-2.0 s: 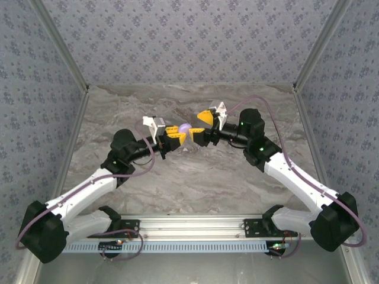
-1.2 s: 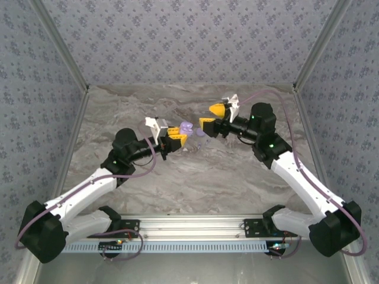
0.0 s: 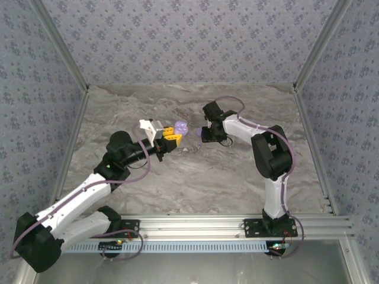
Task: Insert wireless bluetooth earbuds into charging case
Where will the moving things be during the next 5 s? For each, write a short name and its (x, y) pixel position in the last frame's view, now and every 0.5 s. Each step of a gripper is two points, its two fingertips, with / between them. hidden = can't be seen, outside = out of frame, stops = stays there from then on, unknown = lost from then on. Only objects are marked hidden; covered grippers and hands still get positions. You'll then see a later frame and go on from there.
purple round charging case: (181, 128) (180, 129) (180, 129) (184, 129) (191, 128) (197, 127) (198, 128) (198, 128) (197, 126) (196, 124) (189, 124)
small purple earbud: hidden hidden hidden hidden hidden (205, 124) (203, 126) (200, 127) (199, 125) (198, 124) (191, 124)
robot's left gripper: (179, 130)/(181, 133) (179, 131)/(181, 133) (179, 131)/(180, 134) (179, 133)/(181, 135) (189, 132)/(191, 135) (197, 128)/(199, 130) (198, 129)/(200, 131) (199, 129)/(200, 131) (199, 129)/(200, 131) (198, 128)/(200, 130) (181, 123)/(183, 125)
robot's right gripper: (205, 138)/(212, 138) (206, 140)/(212, 140) (207, 140)/(211, 140) (208, 137)/(212, 137) (214, 118)/(218, 118) (208, 120)/(212, 120) (201, 122)/(205, 122) (201, 123)/(204, 122) (200, 124)/(204, 124) (200, 115)/(208, 115) (206, 121)/(216, 121)

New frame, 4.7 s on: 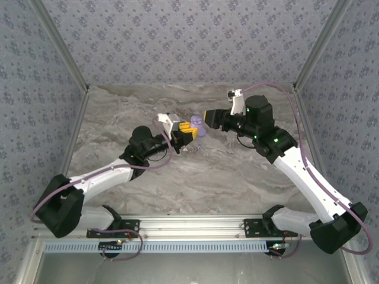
purple round charging case: (196, 123) (185, 125) (174, 126) (172, 127) (172, 127) (177, 130) (188, 132) (194, 134) (195, 134) (195, 134) (194, 130)
small purple earbud: (198, 123) (187, 124) (176, 126) (174, 126) (174, 126) (179, 129) (190, 131) (195, 133) (196, 133) hidden hidden
small purple earbud: (199, 146) (199, 146) (199, 146) hidden hidden hidden (204, 127) (198, 129) (195, 129) (193, 130) (191, 128)
robot's left gripper: (195, 124)/(197, 127) (175, 126)/(177, 129) (171, 129)/(173, 131) (171, 129)/(173, 131) (171, 129)/(174, 131) (175, 131)/(178, 133) (188, 133)/(190, 135) (194, 136)/(195, 138) (195, 136)/(196, 138) (195, 135)/(196, 138) (195, 131)/(197, 133)
robot's right gripper: (205, 112)/(214, 110) (203, 136)/(212, 136) (197, 140)/(204, 139) (197, 144)/(202, 143) (198, 143)/(202, 143) (201, 138)/(205, 137) (207, 126)/(211, 124) (199, 128)/(202, 125) (196, 128)/(199, 125) (194, 128)/(197, 125) (191, 127)/(195, 123)

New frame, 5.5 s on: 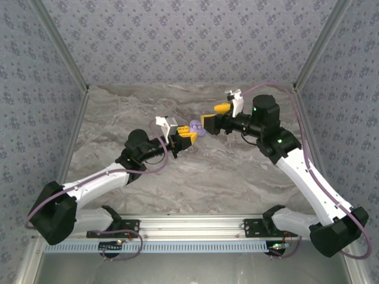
purple round charging case: (195, 127) (195, 127) (196, 128) (197, 129) (189, 132) (185, 139) (182, 147) (181, 150) stops
robot's left gripper: (195, 129)/(196, 131) (195, 129)/(197, 131) (196, 129)/(198, 131) (196, 129)/(198, 131) (189, 132)/(191, 133) (183, 149)/(185, 149) (184, 150)/(187, 149) (176, 149)/(183, 148) (156, 128)/(172, 129) (106, 135)/(129, 131) (103, 143)/(125, 140)
robot's right gripper: (201, 116)/(214, 107) (190, 130)/(199, 121) (190, 134)/(198, 123) (192, 135)/(201, 123) (217, 119)/(233, 116) (225, 120)/(242, 120) (227, 121)/(245, 123) (233, 121)/(251, 124) (245, 126)/(265, 128) (266, 136)/(289, 142) (266, 144)/(287, 149)

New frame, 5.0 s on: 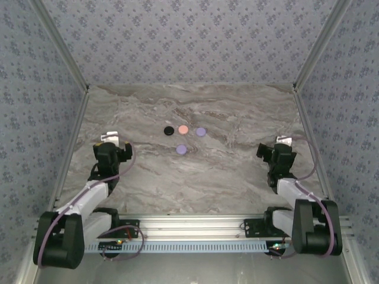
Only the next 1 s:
robot's left gripper: (103, 143)/(124, 140) (105, 139)/(126, 139) (112, 136)/(132, 137)
robot's right gripper: (266, 144)/(287, 150) (255, 138)/(275, 139) (254, 134)/(274, 135)

